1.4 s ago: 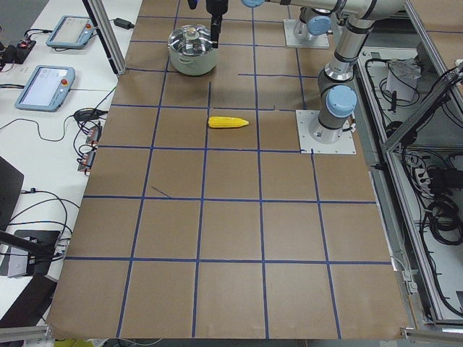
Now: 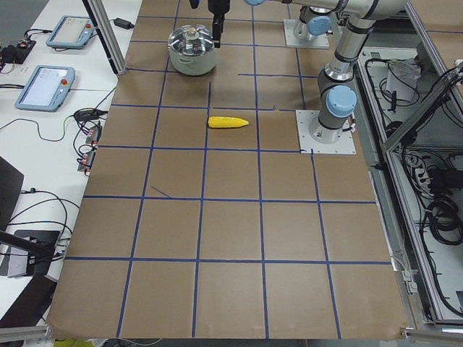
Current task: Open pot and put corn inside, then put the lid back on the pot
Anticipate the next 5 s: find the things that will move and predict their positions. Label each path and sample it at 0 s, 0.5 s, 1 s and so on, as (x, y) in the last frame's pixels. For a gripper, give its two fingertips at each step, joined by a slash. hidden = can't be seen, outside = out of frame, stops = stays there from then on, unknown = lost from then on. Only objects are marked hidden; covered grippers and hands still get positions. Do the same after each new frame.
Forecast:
glass pot lid: (191, 39) (191, 39) (191, 39) (191, 39) (191, 39) (190, 26) (189, 14) (189, 6) hidden hidden hidden
left gripper: outside outside (186, 33)/(187, 27) (187, 34)/(188, 30) (190, 37)/(190, 34) (189, 24)/(189, 21) (188, 10)/(188, 8) (187, 3)/(187, 1) outside outside outside
right gripper: (217, 48)/(217, 43) (218, 48)/(218, 43) (218, 48)/(218, 43) (218, 48)/(218, 43) (218, 48)/(218, 43) (219, 48)/(219, 44) (219, 48)/(219, 44) (216, 62)/(215, 57) (211, 92)/(209, 87) (213, 115)/(210, 110) (217, 125)/(215, 119)

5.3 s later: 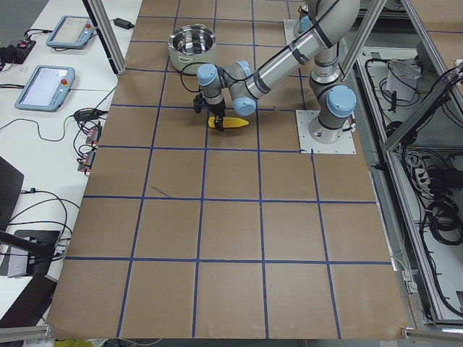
yellow corn cob: (227, 122) (218, 111) (203, 78) (194, 57) (193, 54) stops
right gripper: (220, 130)/(218, 124) (211, 115)/(208, 110) (197, 82)/(194, 77) (188, 60)/(186, 54) (187, 55)/(186, 50) (186, 50)/(186, 46) (182, 49)/(184, 44) (188, 56)/(186, 49) (198, 54)/(195, 48) (206, 50)/(204, 45) (213, 46)/(213, 42)

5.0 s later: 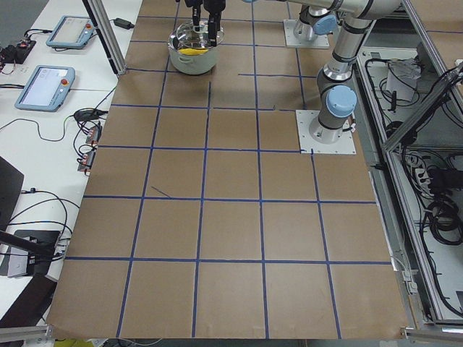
glass pot lid: (199, 34) (195, 35) (192, 37) stops
left gripper: (197, 31)/(197, 28) (193, 32)/(193, 29) (190, 34)/(190, 31) (189, 35)/(189, 32) (189, 35)/(189, 32) (188, 35)/(188, 33) (189, 36)/(189, 33) (188, 31)/(188, 27) (184, 16)/(184, 12) (182, 8)/(182, 3) outside

